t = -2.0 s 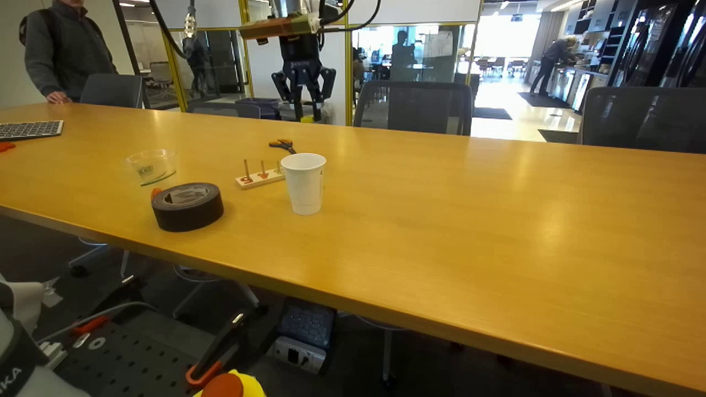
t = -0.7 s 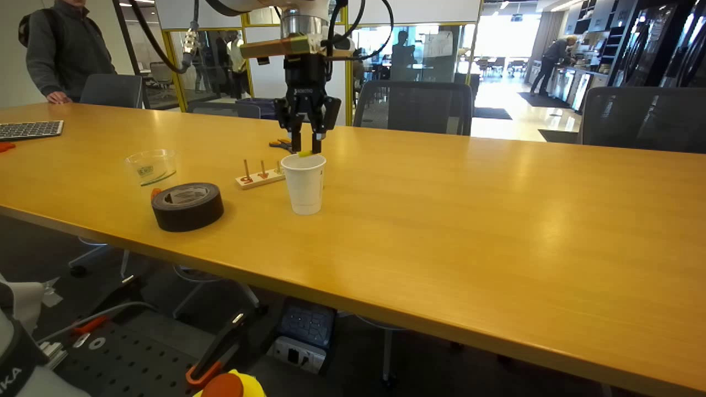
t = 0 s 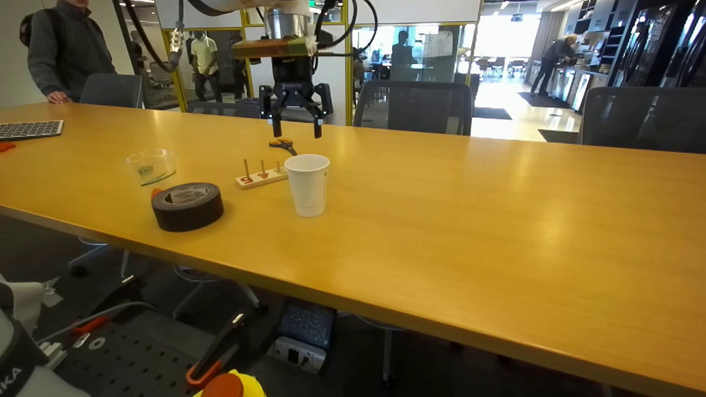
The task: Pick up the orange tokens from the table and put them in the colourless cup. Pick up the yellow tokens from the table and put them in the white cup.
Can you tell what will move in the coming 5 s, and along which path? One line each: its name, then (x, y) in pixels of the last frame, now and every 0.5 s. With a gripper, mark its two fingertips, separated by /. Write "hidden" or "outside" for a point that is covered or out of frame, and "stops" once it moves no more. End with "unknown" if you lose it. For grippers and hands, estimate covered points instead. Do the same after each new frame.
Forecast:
gripper: (318, 138)/(281, 138) (303, 151)/(266, 148) (309, 167)/(272, 164) (315, 174)/(279, 172) (328, 177)/(293, 178) (332, 183)/(298, 183) (329, 188)/(305, 187) (326, 186)/(311, 186) (331, 153)/(317, 153) (342, 121)/(327, 124) (330, 137)/(314, 140)

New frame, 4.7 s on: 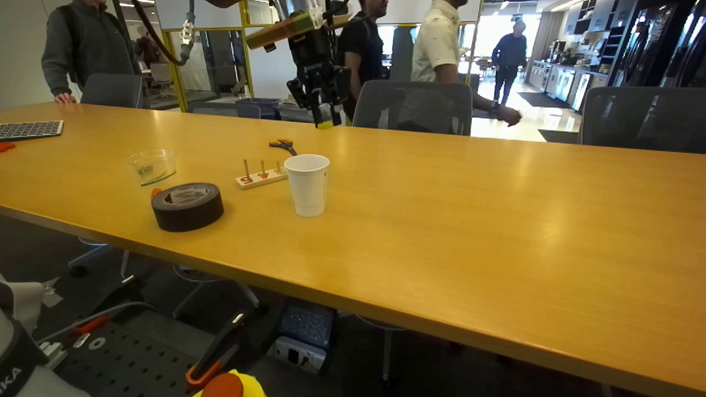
yellow token: (325, 125) (311, 146) hidden hidden hidden hidden hidden hidden hidden hidden hidden
gripper: (338, 125)/(322, 128) (324, 148)/(308, 150) (311, 160)/(295, 160) (322, 154)/(290, 153) (313, 135)/(281, 135) (303, 152)/(272, 151) (314, 155)/(285, 154) (321, 157)/(293, 156) (325, 158)/(298, 158) (321, 160)/(306, 160) (322, 155)/(309, 156)

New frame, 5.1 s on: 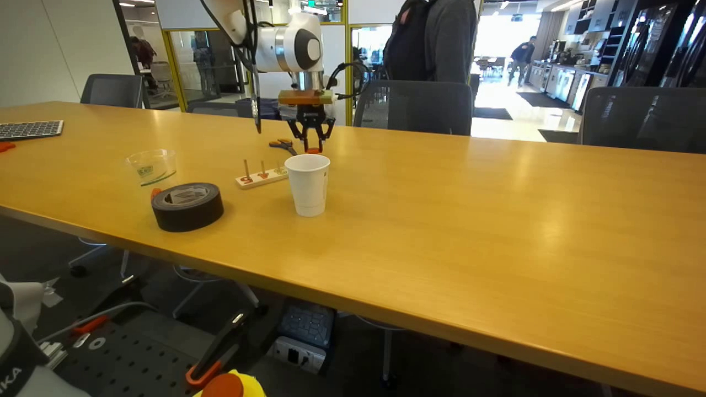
orange token: (313, 151) (288, 130) (255, 121) (212, 129) (169, 136) (145, 142) (148, 162) (157, 182) (162, 190) stops
gripper: (321, 152)/(308, 153) (301, 124)/(287, 124) (268, 122)/(253, 123) (225, 131)/(208, 132) (182, 137)/(162, 137) (157, 144)/(136, 144) (158, 147)/(137, 146) (178, 139)/(134, 138) (186, 78)/(139, 82) outside outside

